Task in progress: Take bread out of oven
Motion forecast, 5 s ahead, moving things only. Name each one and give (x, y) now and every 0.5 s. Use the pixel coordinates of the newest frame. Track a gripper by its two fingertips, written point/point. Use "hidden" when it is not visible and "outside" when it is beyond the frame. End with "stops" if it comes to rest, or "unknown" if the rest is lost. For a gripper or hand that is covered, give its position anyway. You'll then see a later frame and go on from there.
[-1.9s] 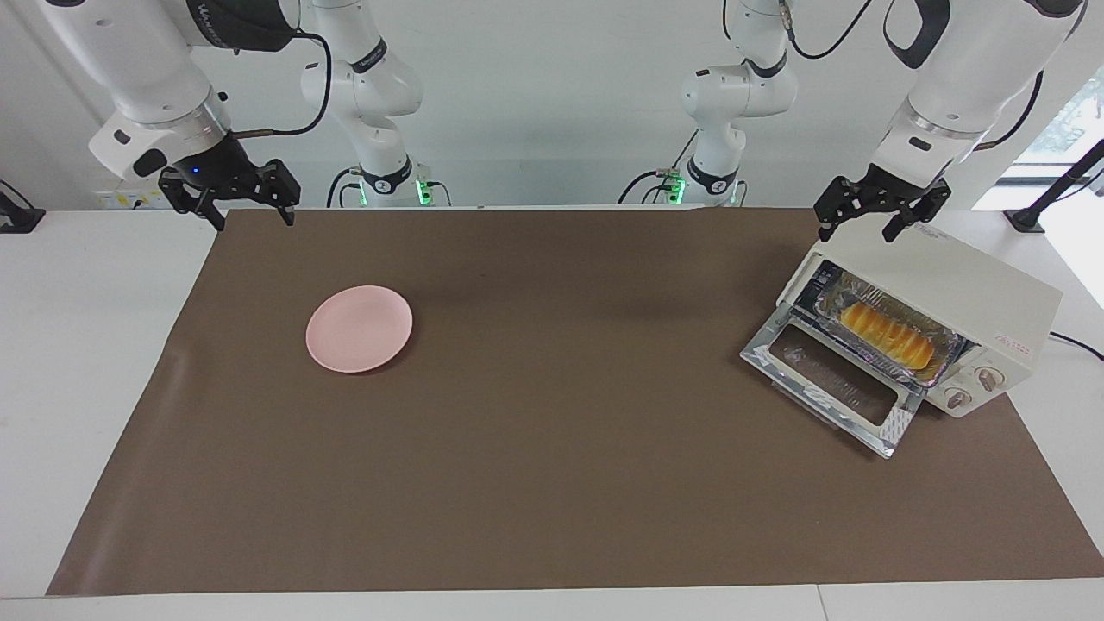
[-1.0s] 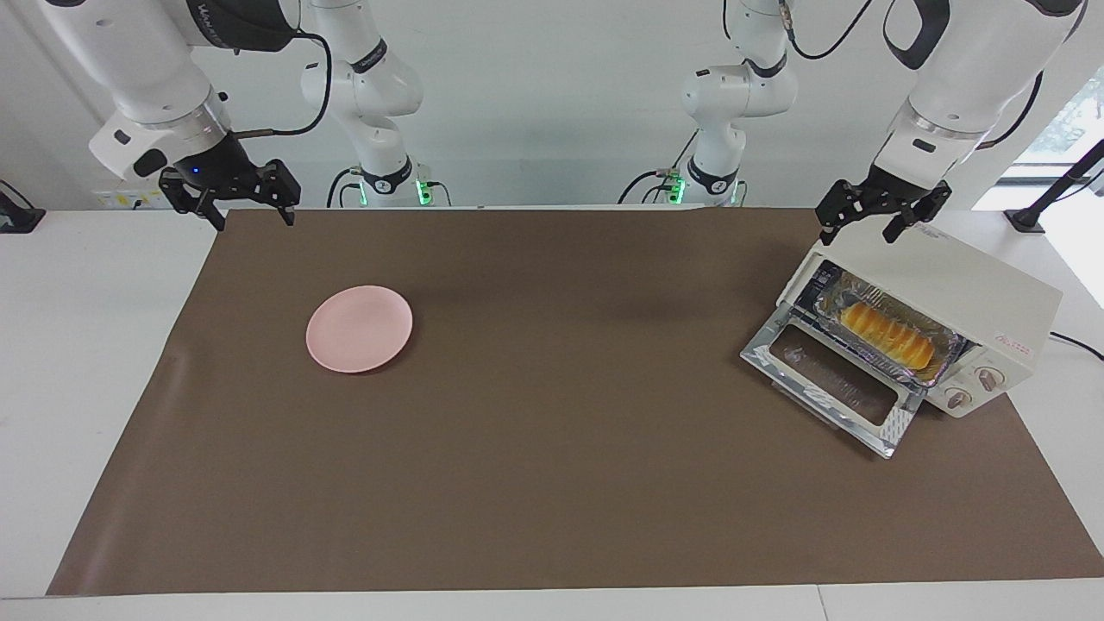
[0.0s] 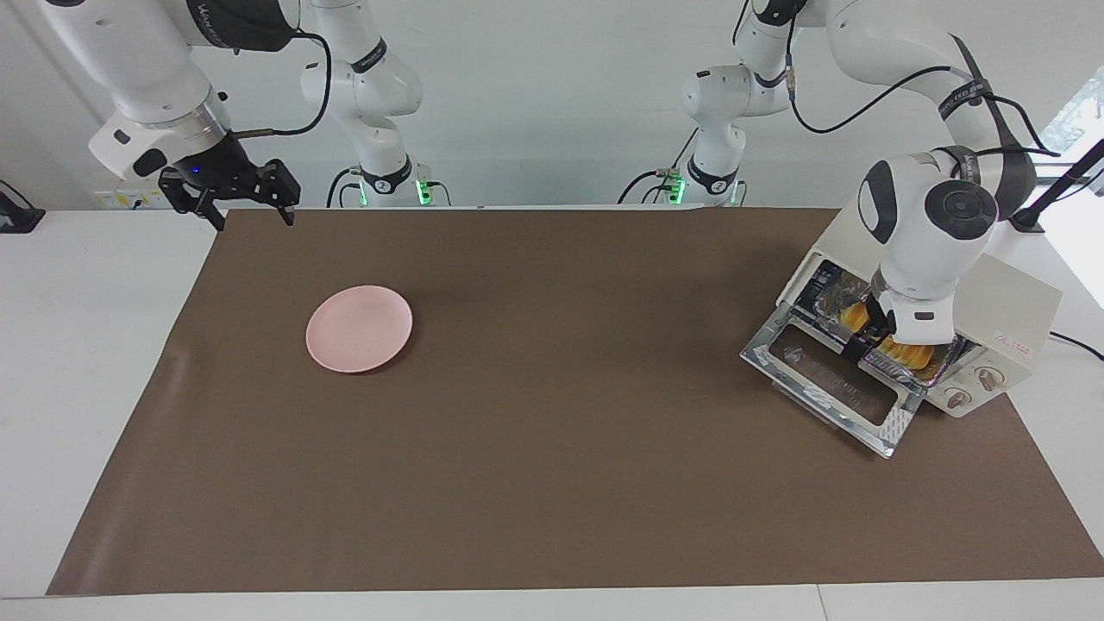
ridged yellow bread: (887, 335) (887, 335) (879, 340) (819, 373) (625, 341) (597, 349) (581, 354) stops
aluminium foil tray: (880, 330) (880, 330) (873, 335) (824, 366) (632, 332) (599, 338) (581, 342) stops
robot's left gripper: (857, 360)/(891, 327) (859, 363)/(878, 343) (857, 350)/(858, 349) (772, 368)/(773, 368) (585, 333)/(586, 333) (551, 343)/(556, 343) (618, 319)/(667, 311) (781, 276)/(832, 262) (809, 272)/(858, 258) (815, 246)/(865, 235) (816, 238)/(869, 231)
robot's right gripper: (224, 225)/(288, 221) (224, 225)/(288, 221) (224, 225)/(288, 221) (224, 225)/(288, 221) (224, 225)/(288, 221) (224, 225)/(288, 221) (218, 222)/(282, 219) (316, 265)/(376, 262) (503, 324)/(553, 329) (533, 356)/(578, 363) (541, 360)/(568, 365)

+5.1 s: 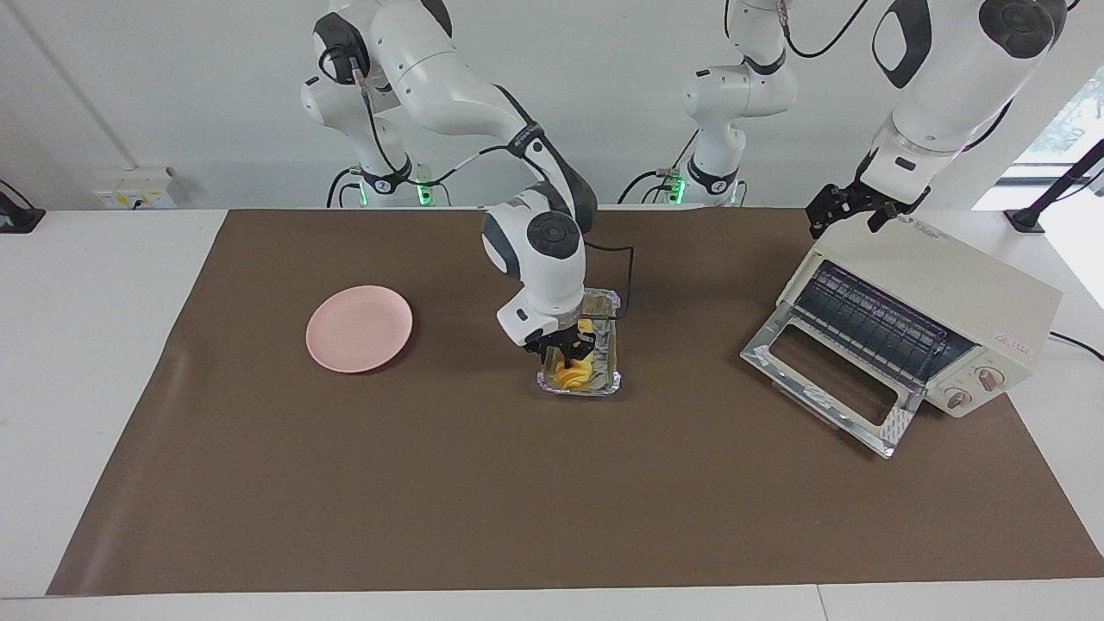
ridged yellow bread: (578, 355) (584, 358) (510, 377) (407, 404) (382, 427) (367, 436) (361, 438) (361, 438) (360, 438) (358, 437) (344, 389)
aluminium foil tray: (581, 342) (585, 348) (507, 367) (401, 392) (374, 416) (359, 426) stops
robot's right gripper: (544, 361)/(566, 365) (553, 366)/(553, 366) (485, 380)/(486, 380) (346, 421)/(347, 421) (330, 453)/(331, 453) (315, 455)/(316, 455) (292, 440)/(332, 435) (325, 436)/(380, 431) (334, 440)/(385, 435) (348, 437)/(367, 436) (341, 395)/(347, 394)

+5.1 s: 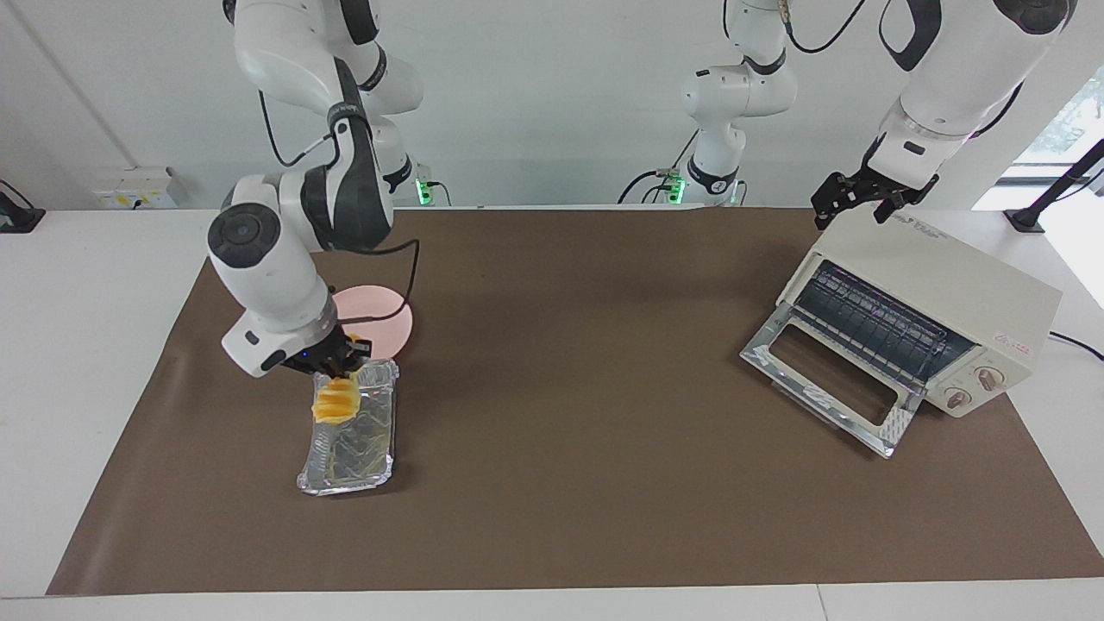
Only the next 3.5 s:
ridged yellow bread: (342, 381) (359, 317) (361, 317) (369, 326) stops
robot's right gripper: (339, 380)/(345, 379) (356, 308)/(361, 308) (360, 315)/(365, 315) (358, 322)/(374, 321) (329, 309)/(378, 307) (263, 263)/(323, 253) (219, 225)/(284, 215) (221, 236)/(285, 227)

